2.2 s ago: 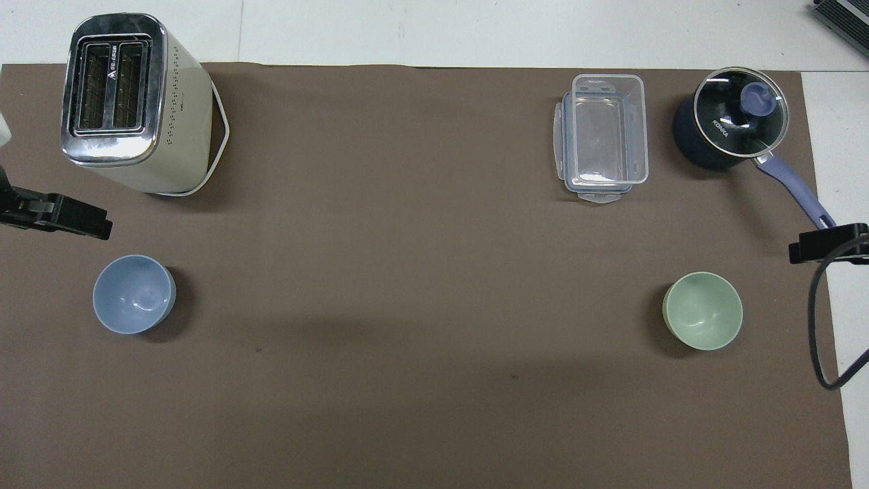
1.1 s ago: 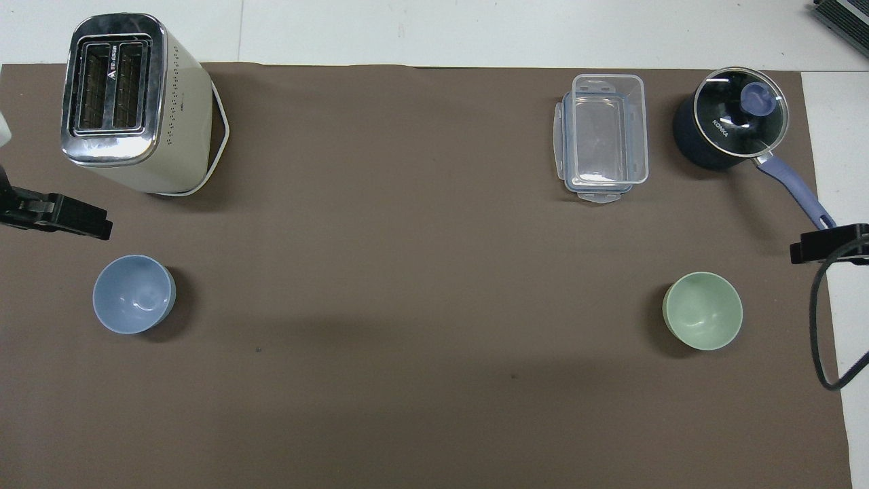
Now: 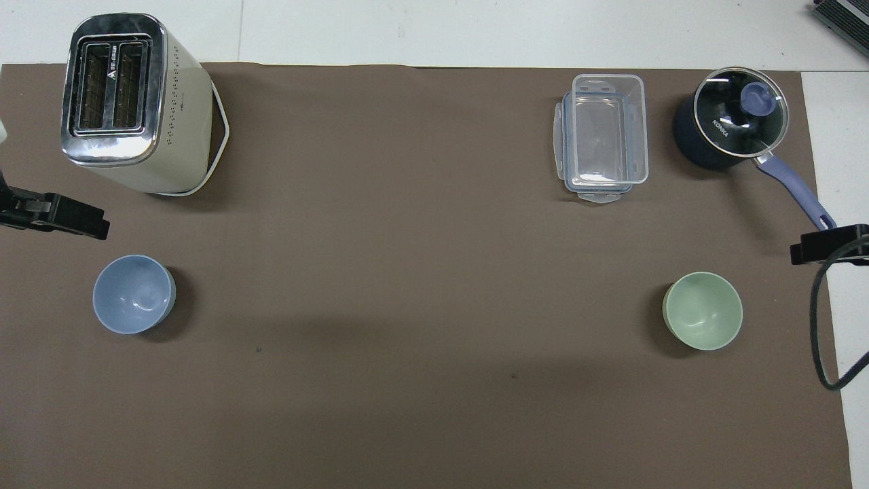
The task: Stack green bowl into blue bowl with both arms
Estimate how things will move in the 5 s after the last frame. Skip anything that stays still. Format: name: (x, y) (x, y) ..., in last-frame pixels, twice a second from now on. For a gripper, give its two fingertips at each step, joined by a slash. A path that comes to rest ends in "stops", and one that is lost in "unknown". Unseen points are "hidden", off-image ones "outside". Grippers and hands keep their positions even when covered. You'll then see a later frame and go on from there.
robot's left gripper: (98, 228)/(22, 220) (97, 228)/(21, 220) (96, 228)/(20, 220) (93, 228)/(17, 221) (78, 230)/(5, 224) (65, 234)/outside (59, 242)/(3, 235) (66, 258)/(18, 250) (72, 274)/(32, 265) (85, 288)/(49, 279) (93, 290)/(58, 282)
robot's right gripper: outside/(798, 253) outside/(799, 253) outside/(800, 254) outside/(800, 255) outside/(800, 256) outside/(801, 256) outside/(800, 257) outside/(801, 257) outside/(800, 257) outside/(795, 256) (836, 253)/(765, 253)

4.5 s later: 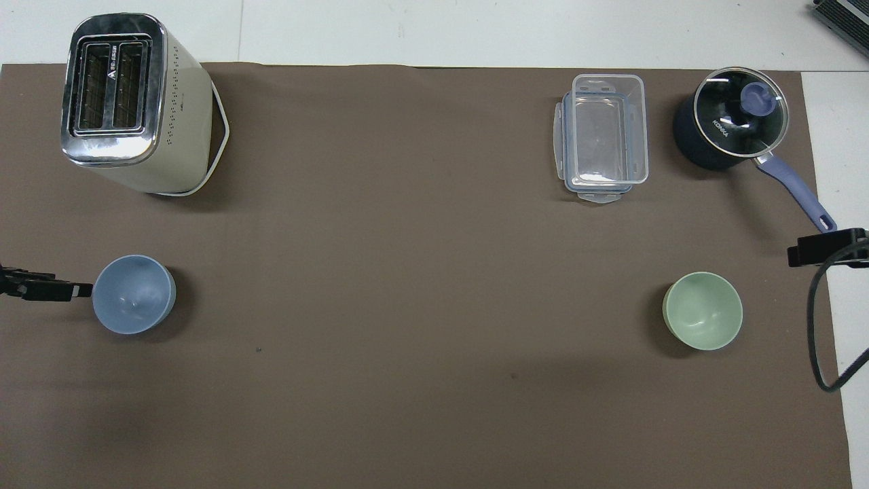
blue bowl: (134, 295) (134, 295) (134, 292) (135, 287) (146, 282) (231, 278) (320, 279) (378, 290) (399, 298) stops
green bowl: (703, 311) (703, 311) (703, 311) (703, 311) (703, 311) (702, 311) (698, 307) (701, 290) (727, 272) (732, 260) (628, 249)
robot's left gripper: (86, 289)/(50, 280) (94, 290)/(60, 282) (107, 290)/(85, 286) (101, 282)/(100, 281) (110, 272)/(108, 272) (189, 270)/(187, 270) (286, 276)/(284, 276) (345, 293)/(343, 293) (365, 298)/(363, 298) (377, 297)/(351, 299) (311, 282)/(259, 281)
robot's right gripper: outside/(795, 256) (830, 252)/(760, 254) (767, 252)/(711, 258) (760, 268)/(711, 276) (756, 285)/(710, 292) (750, 291)/(709, 296) (728, 294)/(724, 295) (732, 285)/(730, 286) (760, 263)/(757, 263) (783, 247)/(780, 248) (667, 240)/(664, 240)

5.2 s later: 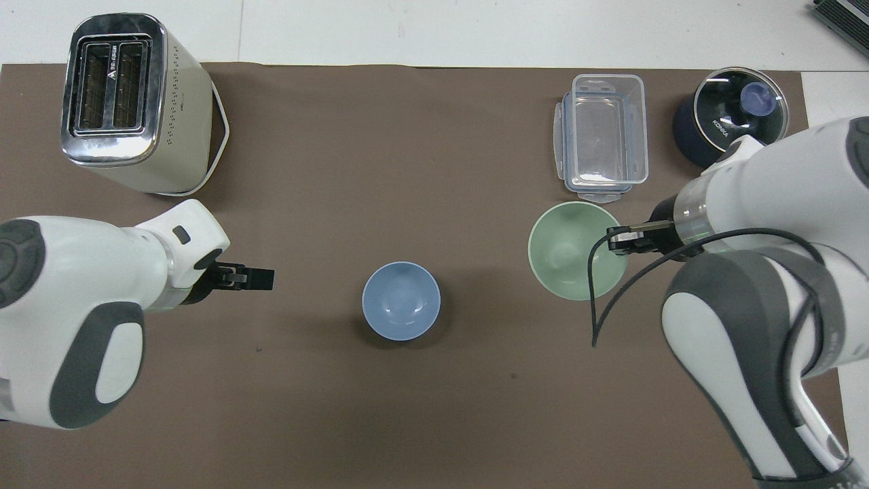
green bowl: (577, 250) (458, 267) (432, 271) (401, 281) (401, 296) stops
robot's left gripper: (265, 275)/(210, 271) (150, 247)/(82, 232) (78, 230)/(0, 211) (80, 235)/(3, 216) stops
robot's right gripper: (620, 247)/(618, 247) (504, 269)/(501, 269) (455, 278)/(452, 277) (442, 283)/(439, 283) (442, 297)/(439, 297) stops

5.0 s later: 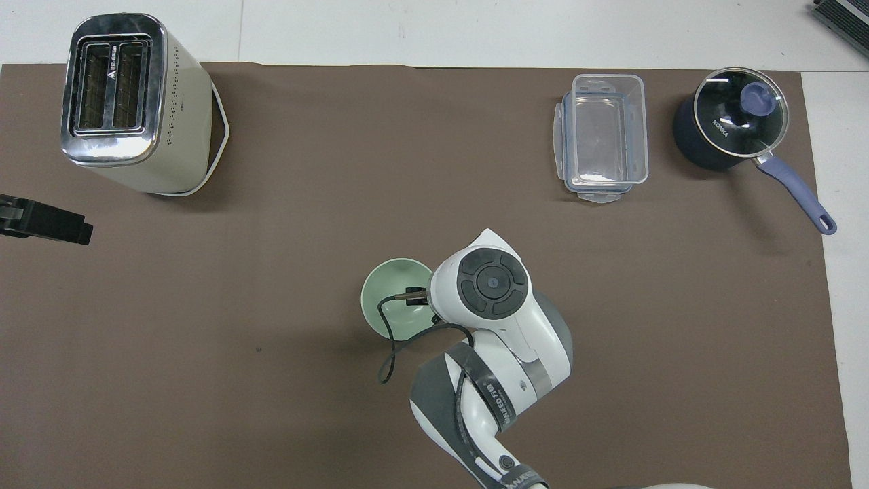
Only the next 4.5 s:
robot's right gripper: (440, 297)/(438, 297) (440, 298)/(438, 298) (456, 289)/(416, 290) (538, 247)/(481, 243) (627, 228)/(564, 216) (726, 233)/(653, 219) (855, 242)/(773, 225) outside/(809, 250) outside/(795, 251) outside/(799, 249)

